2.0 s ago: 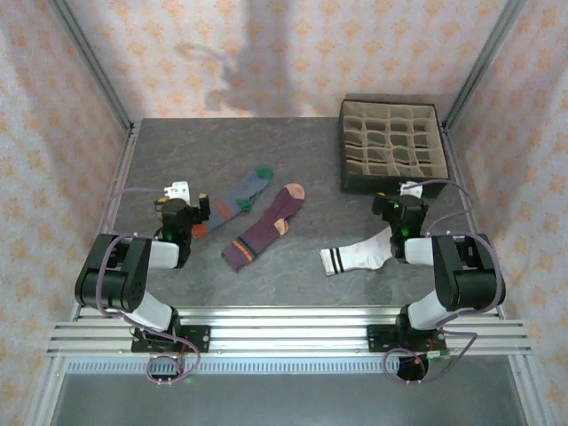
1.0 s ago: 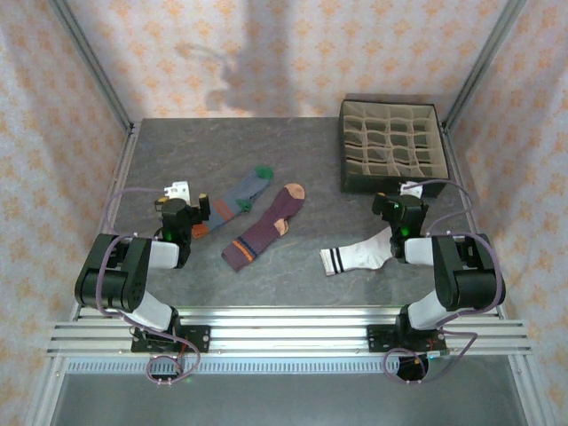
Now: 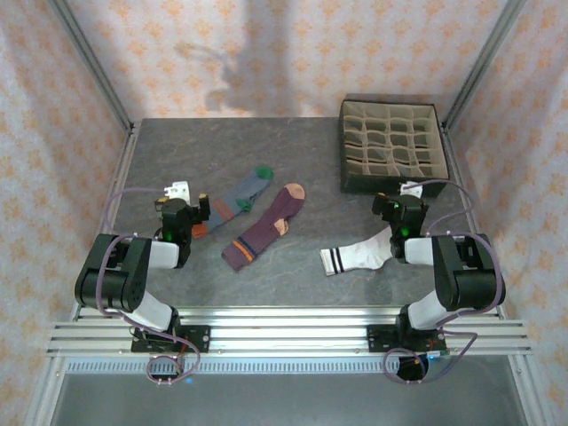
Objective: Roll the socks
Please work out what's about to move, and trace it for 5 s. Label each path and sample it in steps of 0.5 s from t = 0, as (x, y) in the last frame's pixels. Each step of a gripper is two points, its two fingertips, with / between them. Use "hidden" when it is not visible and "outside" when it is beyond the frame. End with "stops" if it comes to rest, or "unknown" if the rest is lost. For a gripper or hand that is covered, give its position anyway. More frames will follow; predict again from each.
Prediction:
purple sock with tan toe and heel: (266, 228) (266, 228) (266, 228) (267, 228) (268, 228) (274, 226) (288, 220) (288, 221) (289, 222) stops
robot's left gripper: (168, 199)/(199, 196) (164, 191)/(196, 188) (177, 195)/(197, 190) (174, 219)/(193, 211) (174, 223)/(193, 216) (208, 215)/(227, 215) (257, 224)/(270, 238) (265, 233)/(276, 253) (276, 240)/(283, 259) (282, 252)/(284, 258) (285, 255)/(285, 255)
robot's right gripper: (384, 196)/(414, 202) (386, 179)/(415, 186) (319, 189)/(342, 186) (240, 254)/(254, 237) (231, 266)/(240, 250) (261, 251)/(262, 250) (284, 255)/(285, 254) (287, 260)/(288, 260) (289, 261)/(290, 261) (290, 262)/(291, 262) (295, 249)/(305, 246)

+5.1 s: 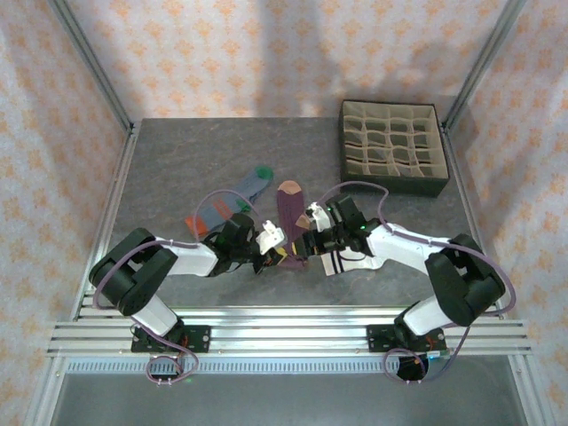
robot's left gripper: (285, 254)/(285, 254) (288, 251)/(288, 252) (287, 247)/(290, 252) (282, 241)/(287, 255) (288, 250)/(290, 266) (293, 255)/(293, 255) (296, 264)/(296, 264) (296, 265)/(296, 265) (292, 260)/(292, 260) (292, 255)/(292, 256) (273, 241)/(278, 248)
robot's right gripper: (294, 248)/(304, 246) (296, 251)/(305, 249) (298, 252)/(303, 251) (299, 249)/(301, 248) (301, 250)/(305, 250) (296, 250)/(308, 249) (307, 244)/(315, 244) (297, 250)/(302, 250) (296, 255)/(303, 254) (303, 252)/(303, 252) (304, 246)/(304, 246)

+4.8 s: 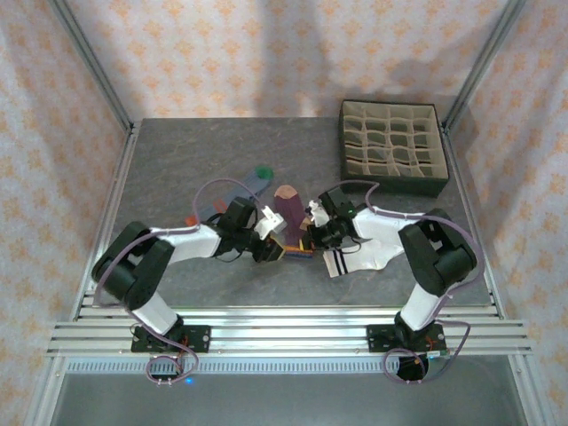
robot's left gripper: (281, 248)/(284, 252) (282, 246)/(286, 259) (298, 248)/(299, 259) (297, 255)/(297, 255) (293, 250)/(293, 250) (298, 248)/(298, 248) (298, 246)/(298, 246) (298, 246)/(298, 246) (296, 244)/(298, 247) (282, 243)/(285, 249) (284, 241)/(288, 254)
robot's right gripper: (304, 247)/(304, 247) (306, 246)/(306, 246) (307, 248)/(307, 248) (305, 249)/(316, 249) (308, 244)/(321, 245) (303, 237)/(314, 236) (301, 238)/(310, 238) (307, 242)/(316, 241) (312, 242)/(312, 242) stops

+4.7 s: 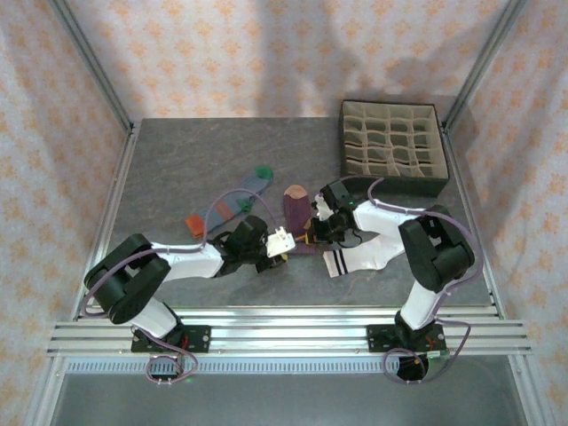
robot's left gripper: (281, 245)/(285, 255) (289, 240)/(292, 253) (288, 240)/(291, 252) (294, 244)/(295, 253) (299, 252)/(299, 252) (301, 254)/(301, 254) (303, 254)/(303, 254) (290, 251)/(293, 262) (299, 242)/(302, 256) (302, 251)/(302, 251) (299, 252)/(299, 252)
robot's right gripper: (310, 242)/(310, 242) (310, 243)/(310, 243) (310, 243)/(310, 243) (309, 244)/(310, 244) (310, 246)/(320, 247) (315, 247)/(326, 248) (313, 247)/(321, 248) (315, 244)/(316, 244) (315, 244)/(316, 244) (315, 244)/(317, 245) (319, 239)/(332, 242)

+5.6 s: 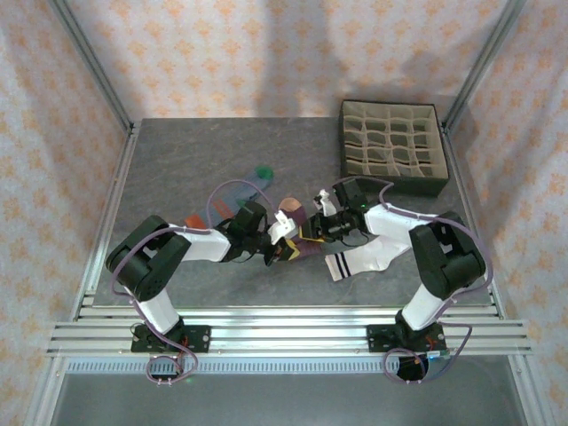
purple sock with tan toe and heel: (299, 230) (300, 228) (299, 224) (300, 223) (301, 225) (304, 230) (305, 232) (309, 233) stops
robot's left gripper: (297, 251)/(297, 251) (296, 247)/(296, 247) (294, 242)/(294, 242) (292, 240)/(294, 240) (284, 233)/(289, 246) (287, 243)/(289, 260) (293, 252)/(294, 254) (300, 254)/(300, 254) (302, 251)/(302, 251) (302, 250)/(303, 250) (289, 248)/(294, 256)
robot's right gripper: (301, 235)/(308, 237) (300, 242)/(308, 243) (301, 241)/(310, 241) (307, 239)/(307, 239) (305, 243)/(305, 243) (304, 250)/(304, 250) (304, 253)/(305, 253) (309, 243)/(322, 248) (310, 242)/(323, 245) (314, 241)/(321, 242) (318, 237)/(319, 238)

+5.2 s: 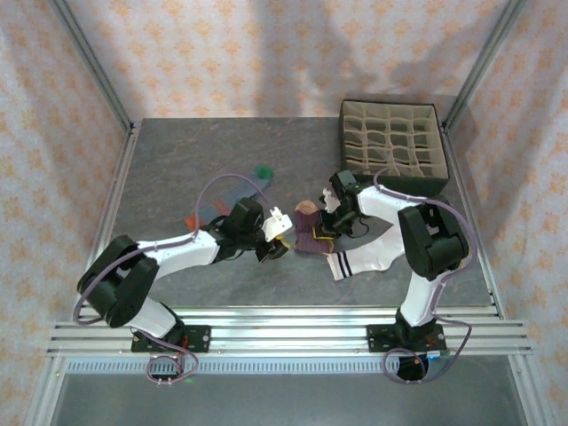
purple sock with tan toe and heel: (311, 230) (311, 231) (311, 231) (311, 229) (309, 237) (310, 242) (310, 241) (309, 236) stops
robot's left gripper: (284, 237)/(288, 247) (303, 243)/(304, 257) (308, 246)/(308, 246) (300, 241)/(300, 241) (302, 248)/(302, 248) (307, 252)/(307, 252) (306, 249)/(308, 252) (287, 239)/(291, 250) (298, 235)/(300, 254) (304, 248)/(304, 248) (305, 248)/(305, 249)

